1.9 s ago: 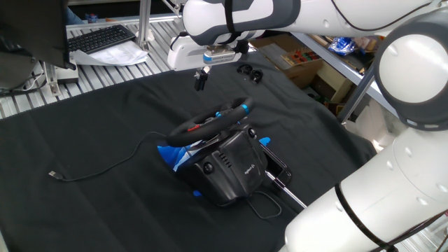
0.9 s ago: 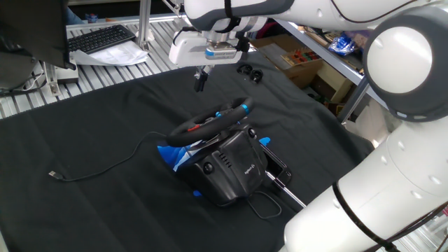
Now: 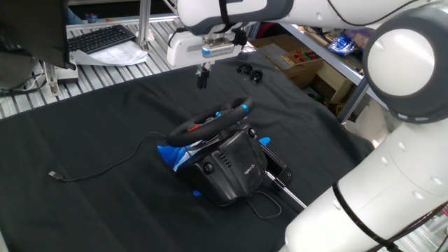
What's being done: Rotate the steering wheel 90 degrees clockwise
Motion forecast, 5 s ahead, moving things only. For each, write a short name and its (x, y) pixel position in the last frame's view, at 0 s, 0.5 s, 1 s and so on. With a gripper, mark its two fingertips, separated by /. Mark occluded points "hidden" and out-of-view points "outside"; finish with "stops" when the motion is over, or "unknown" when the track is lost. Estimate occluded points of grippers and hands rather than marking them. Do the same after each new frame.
gripper: (202, 88)/(202, 88) (203, 85)/(203, 85) (203, 85)/(203, 85) (203, 84)/(203, 84) (203, 85)/(203, 85) (204, 85)/(204, 85) (211, 81)/(211, 81) (223, 78)/(223, 78) (234, 86)/(234, 86) (235, 88)/(235, 88) (236, 89)/(236, 89)

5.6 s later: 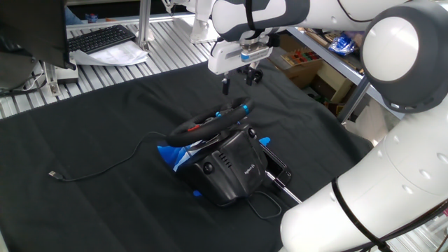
gripper: (236, 89)/(236, 89) (248, 86)/(227, 94) (255, 91)/(235, 100) (258, 95)/(237, 104) (258, 98)/(237, 106) (257, 99)/(236, 107) (257, 99)/(236, 107) (257, 99)/(236, 107) (257, 99)/(236, 107) (251, 102)/(243, 105) (251, 102)/(242, 104)

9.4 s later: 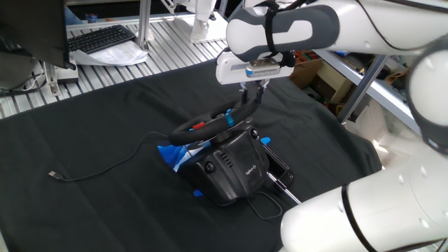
gripper: (256, 103)/(246, 105) (256, 105)/(245, 106) (256, 106)/(245, 107) (255, 107)/(243, 108) (254, 108)/(243, 109) (253, 109)/(241, 109) (251, 108)/(240, 108) (251, 108)/(239, 107) stops

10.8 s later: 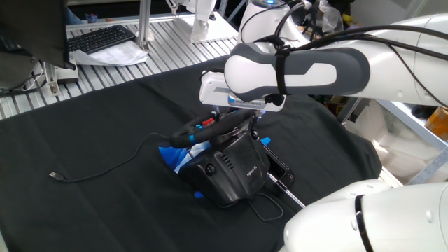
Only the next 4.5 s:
gripper: (242, 112)/(230, 111) (247, 133)/(217, 128) (247, 133)/(217, 128) (244, 130)/(223, 126) (243, 131)/(222, 124) (242, 130)/(222, 123) (240, 128)/(222, 121) (243, 126)/(226, 119) (243, 122)/(226, 115) (245, 119)/(228, 113)

